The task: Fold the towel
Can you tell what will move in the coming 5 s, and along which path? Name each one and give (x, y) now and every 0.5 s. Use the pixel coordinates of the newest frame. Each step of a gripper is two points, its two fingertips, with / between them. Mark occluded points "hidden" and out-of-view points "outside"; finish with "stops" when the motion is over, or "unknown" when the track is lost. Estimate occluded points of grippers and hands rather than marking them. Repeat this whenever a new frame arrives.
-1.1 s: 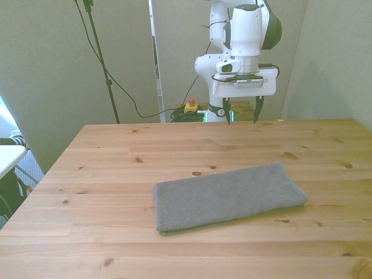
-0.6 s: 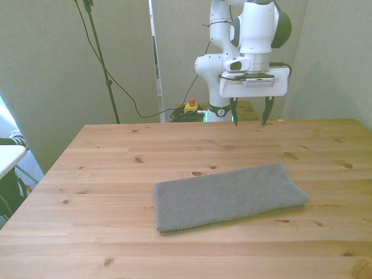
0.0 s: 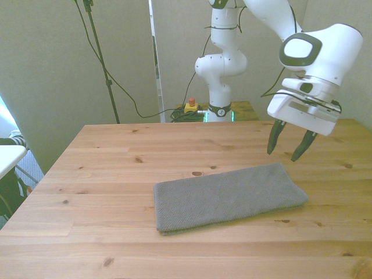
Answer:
gray towel: (226, 198) (226, 198) (226, 198) (226, 198) (226, 198) (226, 198) (227, 196) (213, 195) (199, 197) (186, 201) (173, 205)
gripper: (271, 152)/(293, 158) (275, 156)/(292, 169) (274, 163)/(291, 175) (263, 164)/(279, 177) (265, 167)/(279, 177) (268, 172)/(275, 176) (271, 167)/(271, 168) (238, 153)/(238, 153) (200, 151)/(200, 151) (169, 159)/(169, 159) (159, 168)/(159, 168)

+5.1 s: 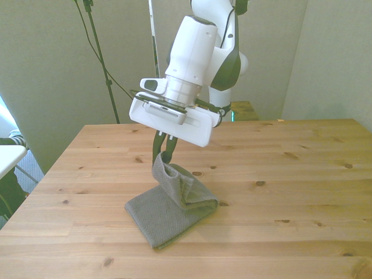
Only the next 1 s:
gray towel: (171, 205) (164, 209) (160, 209)
gripper: (156, 168)/(156, 168) (143, 177)/(143, 177) (140, 175)/(151, 180)

